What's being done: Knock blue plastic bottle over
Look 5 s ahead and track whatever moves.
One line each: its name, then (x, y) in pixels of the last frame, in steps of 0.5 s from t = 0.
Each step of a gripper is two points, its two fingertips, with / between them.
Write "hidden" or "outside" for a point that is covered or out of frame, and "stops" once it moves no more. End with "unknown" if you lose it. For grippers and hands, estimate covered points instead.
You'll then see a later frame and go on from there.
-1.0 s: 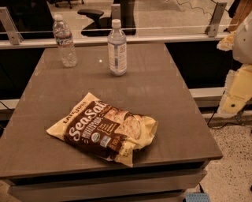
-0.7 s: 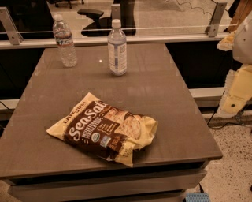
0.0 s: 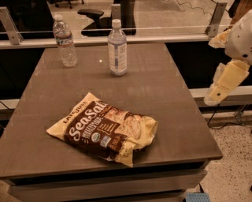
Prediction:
blue-labeled plastic bottle: (117, 50) (117, 50) (117, 50) (117, 50) (117, 50) (117, 50) (117, 50) (117, 50) (117, 50) (103, 58) (84, 74)
robot gripper: (209, 102)/(211, 43) (185, 94)/(192, 45) (160, 87)/(172, 45) (158, 85)/(170, 44) (148, 79)/(161, 39) (138, 72)/(150, 36) (128, 66)/(139, 34) (118, 64)/(126, 34) (112, 62)/(118, 33) (111, 66)/(108, 33) (112, 70)/(104, 35)

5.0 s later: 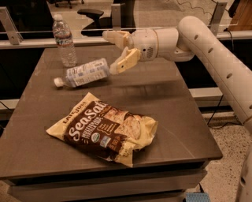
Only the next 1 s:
robot gripper: (112, 70)/(104, 35) (119, 72)/(111, 36) (135, 69)/(132, 34)

